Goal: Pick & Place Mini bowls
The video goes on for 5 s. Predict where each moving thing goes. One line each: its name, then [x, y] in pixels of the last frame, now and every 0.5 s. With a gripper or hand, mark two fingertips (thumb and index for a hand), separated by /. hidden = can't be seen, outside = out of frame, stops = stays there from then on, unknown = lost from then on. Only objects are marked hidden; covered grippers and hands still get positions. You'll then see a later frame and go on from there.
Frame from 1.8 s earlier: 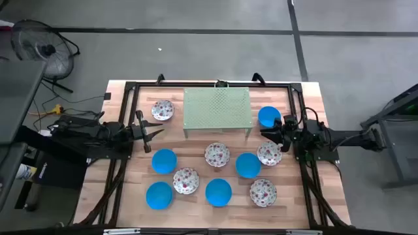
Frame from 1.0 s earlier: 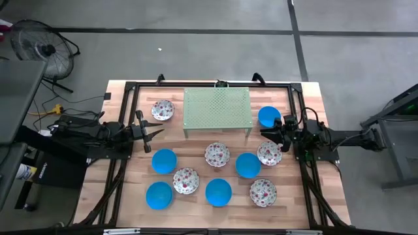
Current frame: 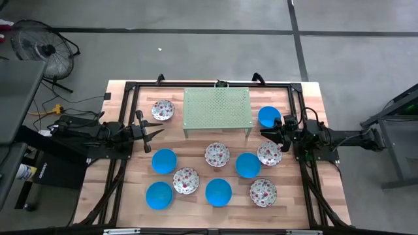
robot's right gripper: [261, 133]/[260, 131] [261, 133]/[260, 131] [261, 133]/[260, 131] [261, 133]/[260, 131] [261, 133]/[260, 131] [261, 133]/[260, 131] [261, 133]/[260, 131] [261, 133]/[260, 131] [261, 133]/[260, 130] [261, 130]/[261, 127] [269, 111]/[271, 108]

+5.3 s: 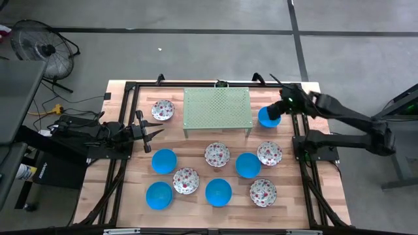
blue bowl: [269, 117] [269, 117] [269, 117] [269, 117] [269, 118] [269, 115] [267, 104] [262, 93] [247, 93] [240, 99] [239, 99]
human hand: outside outside [290, 234]/[303, 233] [296, 234]/[309, 233] [297, 234]/[311, 233] [301, 234]/[317, 233] [307, 234]/[325, 232] [305, 234]/[324, 230] [271, 234]/[292, 224] [247, 234]/[272, 227] [247, 234]/[269, 230]
robot's right gripper: [272, 105]/[275, 103] [275, 114]/[282, 112] [274, 118]/[282, 118] [277, 119]/[283, 119] [280, 119]/[281, 119] [280, 115]/[280, 115] [282, 101]/[282, 101] [273, 91]/[273, 91] [256, 90]/[256, 90] [250, 96]/[250, 96] [248, 98]/[248, 98]

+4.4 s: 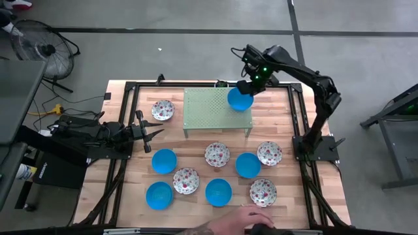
human hand: [247, 234]/[273, 226] [247, 234]/[270, 229] [247, 234]/[266, 233] [246, 234]/[263, 234] [246, 234]/[261, 234] [246, 234]/[261, 234] [246, 234]/[261, 234] [246, 234]/[261, 234] [246, 234]/[262, 234] [248, 234]/[263, 234] [252, 234]/[267, 234]
robot's right gripper: [250, 96]/[250, 96] [249, 98]/[249, 98] [248, 98]/[248, 98] [248, 98]/[248, 98] [247, 98]/[247, 98] [247, 99]/[247, 99] [247, 99]/[247, 99] [246, 100]/[246, 100] [245, 101]/[246, 101] [242, 103]/[247, 101] [242, 103]/[248, 100]

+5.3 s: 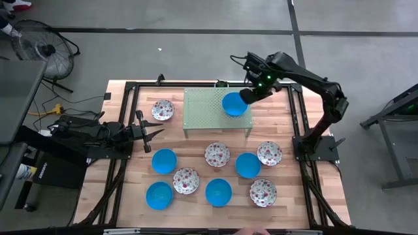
robot's right gripper: [251, 104]/[258, 101] [267, 115]/[274, 112] [278, 134]/[286, 132] [279, 143]/[287, 141] [273, 147]/[280, 146] [268, 146]/[272, 141] [268, 144]/[270, 138] [267, 145]/[266, 138] [267, 146]/[266, 140] stops

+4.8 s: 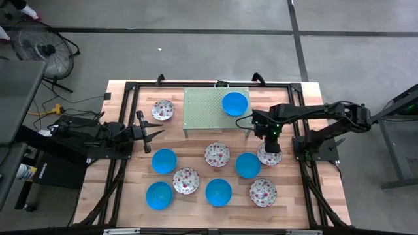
floral patterned bowl: [269, 153] [268, 154] [266, 155] [267, 155] [267, 150] [256, 131] [242, 116] [229, 104] [221, 98] [221, 101] [220, 103]
blue bowl: [248, 165] [244, 167] [239, 168] stops
robot's right gripper: [267, 144]/[266, 141] [265, 146]/[265, 143] [266, 145]/[266, 145] [268, 146]/[268, 146] [269, 139]/[269, 139] [258, 121]/[258, 121] [245, 102]/[245, 102] [233, 93]/[233, 93] [225, 89]/[225, 89] [224, 91]/[224, 91] [224, 95]/[224, 95]

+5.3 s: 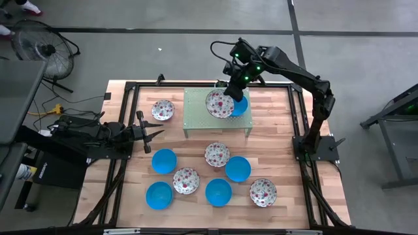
floral patterned bowl: [220, 103] [219, 102] [219, 101] [213, 96] [211, 90] [211, 83] [210, 79] [210, 78] [209, 77] [208, 77] [207, 81]
robot's left gripper: [164, 126]/[165, 130] [162, 121]/[164, 126] [162, 121]/[163, 125] [156, 108]/[160, 116] [163, 99]/[170, 108] [181, 82]/[189, 90] [192, 77]/[200, 86] [194, 74]/[202, 81] [197, 75]/[202, 80] [198, 77]/[198, 77] [198, 77]/[201, 79]
robot's right gripper: [224, 94]/[224, 94] [224, 93]/[224, 93] [224, 93]/[224, 93] [219, 87]/[219, 87] [216, 81]/[216, 81] [218, 72]/[218, 72] [218, 66]/[218, 66] [217, 67]/[217, 67] [216, 67]/[216, 67] [214, 71]/[214, 71] [211, 75]/[211, 75]

